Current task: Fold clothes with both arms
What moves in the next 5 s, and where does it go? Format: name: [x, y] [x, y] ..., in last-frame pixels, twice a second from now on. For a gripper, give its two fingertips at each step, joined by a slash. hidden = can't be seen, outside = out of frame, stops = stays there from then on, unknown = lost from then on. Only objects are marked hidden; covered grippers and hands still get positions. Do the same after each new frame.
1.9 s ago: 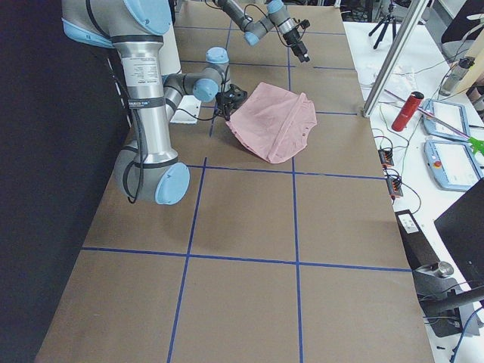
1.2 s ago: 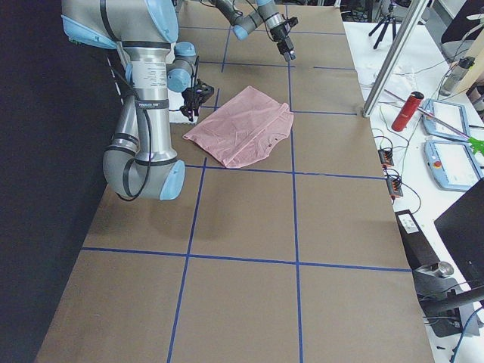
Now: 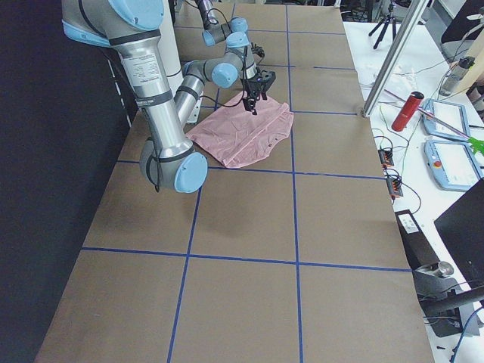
pink shirt: [243, 128] [243, 128] [243, 128] [243, 128] [245, 127] [260, 121] [274, 114] [279, 112] stops
robot's left gripper: [247, 83]/[252, 88] [245, 87]/[248, 91] [245, 88]/[248, 91] [246, 89]/[248, 91] [255, 87]/[255, 87] [289, 81]/[289, 81] [319, 83]/[319, 83] [313, 74]/[318, 76] [302, 62]/[306, 63] stops
robot's right gripper: [265, 101]/[256, 115] [265, 102]/[256, 116] [266, 101]/[257, 115] [266, 100]/[257, 114] [265, 99]/[256, 113] [266, 100]/[258, 114] [268, 96]/[259, 111] [268, 95]/[259, 110] [257, 97]/[248, 112] [244, 106]/[235, 117] [240, 116]/[232, 124]

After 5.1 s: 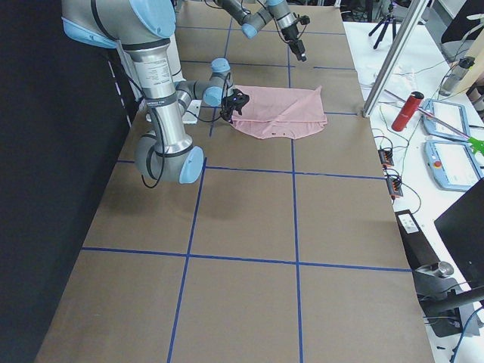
robot's left gripper: [300, 61]/[305, 62] [300, 61]/[304, 61] [300, 60]/[304, 61] [299, 60]/[304, 60] [267, 66]/[272, 67] [242, 76]/[247, 79] [236, 83]/[241, 87] [236, 85]/[239, 88] [235, 87]/[238, 90] [236, 89]/[236, 89] [236, 85]/[236, 85]
robot's right gripper: [239, 117]/[231, 124] [236, 119]/[229, 125] [234, 120]/[230, 123] [234, 120]/[233, 120] [234, 117]/[234, 117] [235, 116]/[235, 117] [236, 116]/[236, 116] [236, 116]/[236, 116] [236, 116]/[236, 116] [236, 115]/[236, 116] [233, 112]/[233, 112]

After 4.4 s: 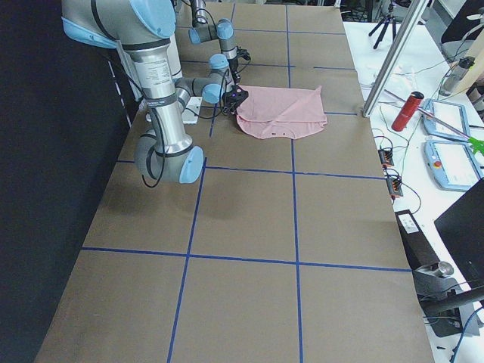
robot's left gripper: [236, 89]/[236, 89] [236, 87]/[236, 87] [234, 70]/[234, 71] [260, 67]/[260, 67] [276, 77]/[277, 77] [285, 79]/[285, 79] [294, 82]/[294, 82] [311, 76]/[315, 80] [311, 60]/[316, 65] [311, 22]/[309, 28] outside
robot's right gripper: [236, 115]/[236, 116] [234, 113]/[234, 113] [227, 100]/[227, 101] [259, 97]/[259, 97] [281, 103]/[281, 103] [291, 106]/[291, 106] [299, 112]/[299, 112] [324, 116]/[319, 124] [336, 121]/[329, 136] [347, 169]/[346, 189] [345, 194]/[350, 219]

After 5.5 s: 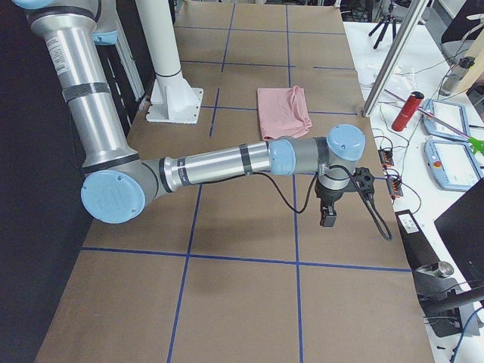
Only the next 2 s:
robot's right gripper: [319, 198]/[323, 224] [308, 193]/[311, 218] [297, 193]/[298, 218] [286, 202]/[286, 228] [284, 202]/[285, 227]

